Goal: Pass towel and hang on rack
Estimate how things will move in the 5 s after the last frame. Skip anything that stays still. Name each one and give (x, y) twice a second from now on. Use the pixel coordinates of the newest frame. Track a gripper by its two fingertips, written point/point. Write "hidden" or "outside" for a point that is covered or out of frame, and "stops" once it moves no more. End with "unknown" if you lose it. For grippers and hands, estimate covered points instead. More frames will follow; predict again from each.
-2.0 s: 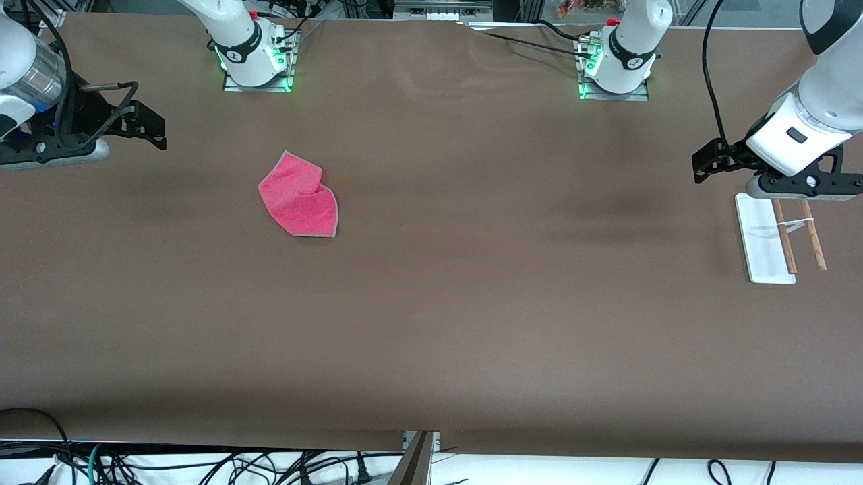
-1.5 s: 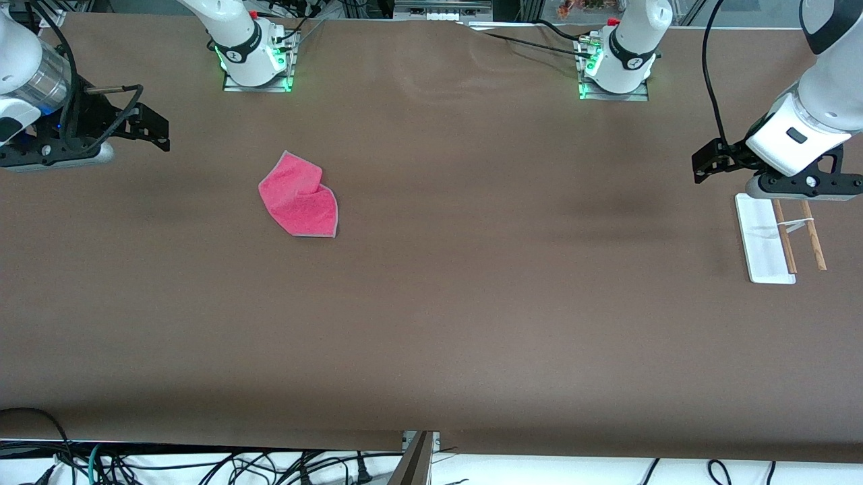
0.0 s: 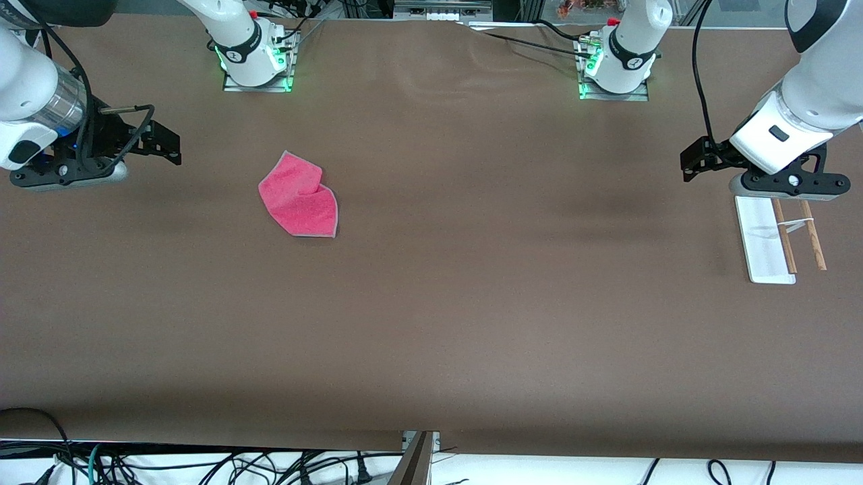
pink and grey towel: (299, 198) (299, 198) (299, 198) (299, 198) (299, 198) (299, 198) (300, 198) (305, 195) (306, 194) (308, 192) (332, 197)
robot's right gripper: (125, 167)/(177, 161) (139, 177)/(190, 171) (157, 185)/(207, 180) (193, 212)/(239, 207) (262, 245)/(303, 240) (303, 246)/(338, 244) (307, 236)/(339, 235) (316, 233)/(329, 233) (322, 232)/(322, 232) (317, 223)/(317, 223) (331, 207)/(332, 207)

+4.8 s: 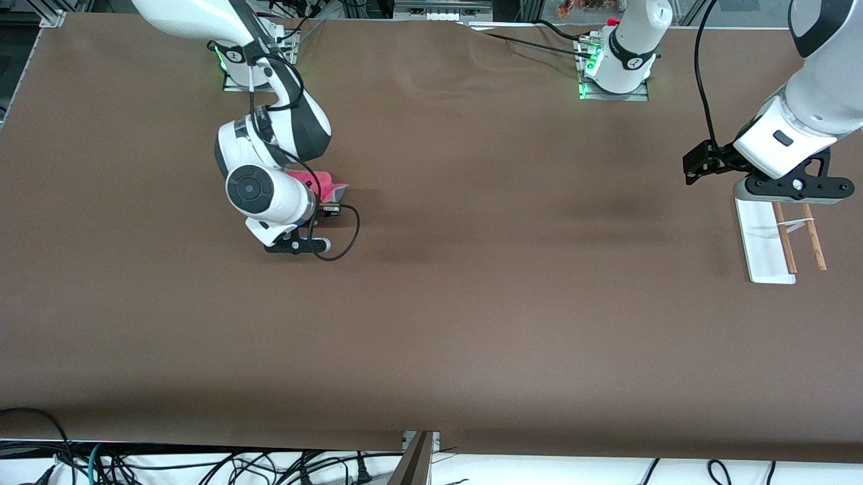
pink and grey towel: (313, 193) (365, 205) (415, 201) (462, 175) (486, 165) (503, 161) (521, 156) (524, 155) (532, 156) (525, 158) (521, 158)
robot's left gripper: (690, 179)/(744, 181) (657, 203)/(704, 206) (641, 213)/(683, 225) (617, 212)/(649, 237) (592, 212)/(606, 250) (575, 209)/(577, 253) (553, 203)/(552, 248) (524, 186)/(520, 230) (541, 176)/(535, 220) (532, 163)/(523, 206) (517, 156)/(507, 198)
robot's right gripper: (321, 214)/(322, 214) (354, 197)/(355, 197) (404, 172)/(404, 173) (455, 140)/(455, 140) (509, 116)/(509, 117) (529, 109)/(530, 110) (531, 114)/(531, 114) (536, 124)/(536, 124) stops

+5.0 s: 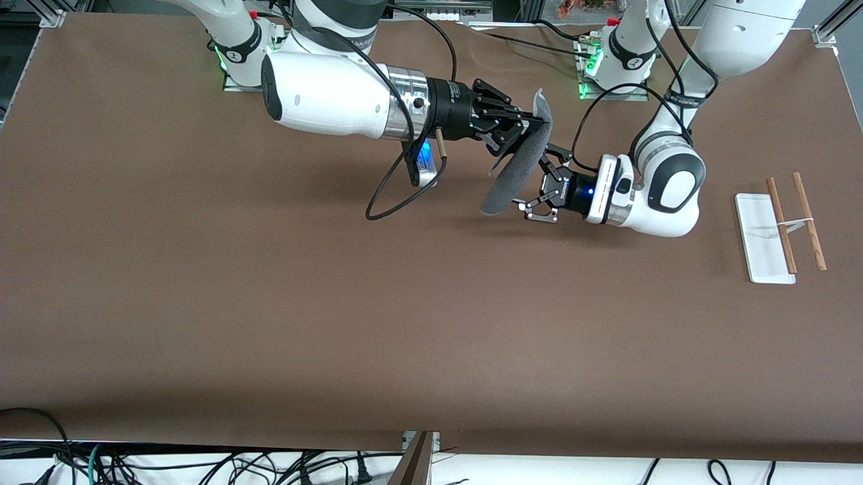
pink and grey towel: (520, 158) (523, 161) (521, 161) (522, 163) (530, 181) (538, 214) (548, 259) (605, 251) (700, 238) (748, 233) (786, 229)
robot's left gripper: (517, 156)/(507, 198) (507, 164)/(499, 202) (498, 179)/(497, 185) (498, 182)/(498, 183) (500, 183)/(499, 184) (511, 208)/(511, 208) (551, 226)/(551, 226) (622, 220)/(622, 221) (728, 205)/(728, 206) (810, 184)/(810, 184) (848, 197)/(849, 198)
robot's right gripper: (540, 123)/(540, 124) (540, 123)/(540, 124) (540, 123)/(540, 124) (540, 124)/(540, 124) (512, 139)/(522, 163) (405, 173)/(422, 214) (328, 198)/(351, 228) (224, 176)/(266, 182) (134, 178)/(184, 177) (114, 184)/(166, 183) (122, 188)/(173, 188)

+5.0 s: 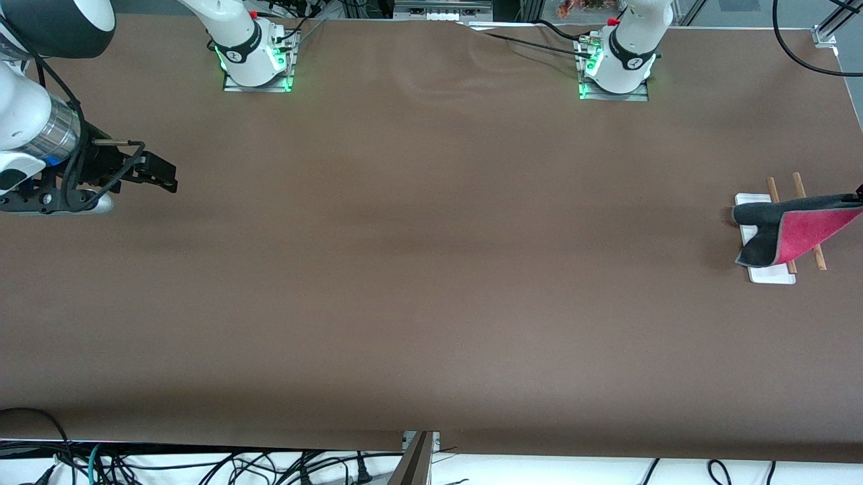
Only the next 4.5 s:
robot's left gripper: (848, 198)/(848, 198) (843, 206)/(843, 207) (835, 209)/(836, 210) (828, 204)/(840, 219) (849, 201)/outside outside (791, 216)/(837, 237) (703, 224)/(754, 231) (678, 199)/(728, 204) (696, 190)/(748, 193)

